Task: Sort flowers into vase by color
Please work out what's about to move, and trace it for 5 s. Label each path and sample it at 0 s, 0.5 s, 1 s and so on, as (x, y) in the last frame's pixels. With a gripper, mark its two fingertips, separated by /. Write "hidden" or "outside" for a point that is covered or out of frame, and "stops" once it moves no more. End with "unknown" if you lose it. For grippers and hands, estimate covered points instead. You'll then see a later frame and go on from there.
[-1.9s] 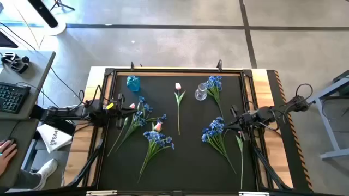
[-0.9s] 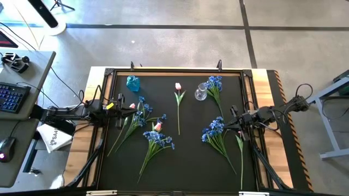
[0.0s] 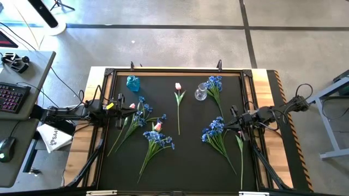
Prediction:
blue flower bunch: (218, 139) (218, 139) (218, 139) (218, 139) (218, 139) (218, 139) (217, 137) (214, 137) (209, 138) (203, 140) (196, 129)
right gripper: (224, 127)/(224, 128) (224, 127)/(224, 128) (224, 122)/(224, 124) (219, 115)/(219, 117) (218, 125)/(213, 130) (225, 138)/(213, 145) (221, 140)/(215, 144) (217, 142)/(216, 143) (214, 143)/(212, 145) (210, 144)/(209, 146) (198, 135)/(197, 137)

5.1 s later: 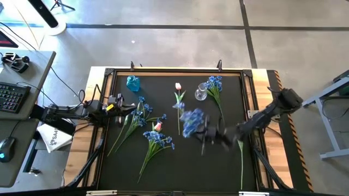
blue flower bunch: (194, 125) (213, 81) (212, 75) (210, 77) (207, 79) (205, 81) stops
pink tulip: (241, 152) (241, 152) (241, 152) (241, 152) (241, 152) (241, 152) (241, 152) (241, 152) (241, 152) (241, 152) (219, 149)
left gripper: (137, 107)/(137, 108) (137, 110)/(137, 111) (138, 111)/(138, 112) (138, 111)/(138, 112) (138, 111)/(138, 112) (138, 111)/(138, 112) (138, 111)/(138, 112) (138, 111)/(138, 112) (138, 112)/(138, 113) (138, 112)/(138, 113) (136, 114)/(135, 117)
right gripper: (195, 132)/(194, 134) (208, 89)/(207, 90) (209, 84)/(208, 86) (207, 86)/(206, 88) (206, 88)/(204, 89) (206, 91)/(204, 93) (216, 101)/(211, 106) (226, 112)/(218, 118) (241, 129)/(229, 133) (240, 136)/(236, 138) (214, 140)/(213, 141)

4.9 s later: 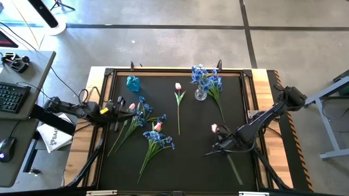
pink tulip: (226, 151) (191, 142) (189, 134) (188, 130) (189, 129) (189, 127) (186, 129) (168, 107) (135, 65) (119, 50) (123, 56)
left gripper: (136, 114)/(136, 115) (133, 117)/(131, 123) (157, 120)/(156, 134) (171, 122)/(170, 136) (182, 124)/(181, 134) (188, 127)/(188, 131) (187, 129)/(187, 131) (167, 108)/(168, 109) (137, 70)/(138, 71) (122, 56)/(123, 58) (125, 59)/(126, 60)
right gripper: (220, 140)/(219, 141) (190, 141)/(190, 143) (188, 134)/(188, 135) (187, 131)/(187, 132) (187, 129)/(187, 131) (187, 128)/(187, 130) (195, 123)/(193, 131) (198, 128)/(200, 140) (195, 133)/(193, 141) stops

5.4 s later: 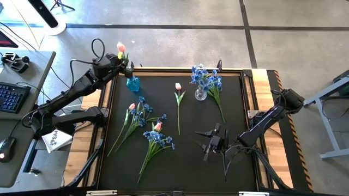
blue flower bunch: (215, 93) (215, 93) (215, 93) (215, 93) (215, 93) (215, 93) (214, 101) (211, 114) (209, 127) (208, 132) (205, 131)
left gripper: (127, 61)/(128, 63) (121, 59)/(130, 76) (127, 73)/(132, 89) (146, 98)/(148, 107) (160, 112)/(160, 117) (164, 114)/(164, 119) (163, 115)/(163, 120) stops
right gripper: (195, 132)/(194, 140) (204, 134)/(208, 147) (209, 132)/(207, 142) (221, 107)/(213, 114) (224, 98)/(214, 103) (220, 100)/(215, 102) (218, 109)/(216, 110) (217, 122)/(215, 123) (216, 135)/(215, 136) (216, 140)/(214, 142) (212, 139)/(211, 141)

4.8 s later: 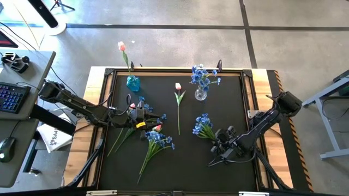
blue flower bunch: (208, 132) (199, 130) (195, 132) (197, 140) (198, 148) (193, 148) (186, 145) (183, 142) (183, 139) (183, 136) (196, 120)
left gripper: (162, 117)/(162, 122) (162, 117)/(162, 122) (166, 119)/(166, 127) (176, 127)/(175, 137) (185, 134)/(183, 147) (186, 139)/(183, 150) (186, 140)/(185, 145) (185, 139)/(185, 141) (184, 138)/(183, 140) (182, 135)/(181, 142) (175, 126)/(173, 141)
right gripper: (216, 140)/(214, 142) (207, 139)/(206, 140) (200, 139)/(200, 140) (197, 141)/(196, 143) (193, 144)/(193, 145) (188, 144)/(188, 146) (184, 141)/(184, 145) (183, 138)/(182, 144) (184, 136)/(182, 143) (184, 136)/(182, 141) (197, 126)/(197, 128)

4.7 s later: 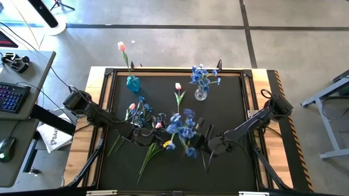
blue flower bunch: (203, 81) (203, 81) (203, 81) (203, 81) (203, 81) (202, 81) (196, 80) (194, 80) (198, 81) stops
blue flower bunch: (183, 134) (204, 110) (206, 87) (212, 72) (228, 73) (236, 77) (226, 76) (216, 74) (211, 75) (210, 78) (209, 81)
left gripper: (182, 132)/(181, 145) (170, 122)/(168, 139) (164, 122)/(159, 138) (159, 124)/(152, 140) (157, 125)/(151, 142) (160, 125)/(154, 141) (162, 125)/(156, 141) stops
right gripper: (184, 137)/(183, 139) (206, 118)/(206, 120) (209, 96)/(208, 98) (213, 81)/(212, 84) (223, 82)/(222, 85) (228, 85)/(227, 87) (220, 84)/(218, 86) (211, 83)/(210, 86) (208, 85)/(207, 88) (211, 83)/(208, 89) (215, 78)/(209, 89)

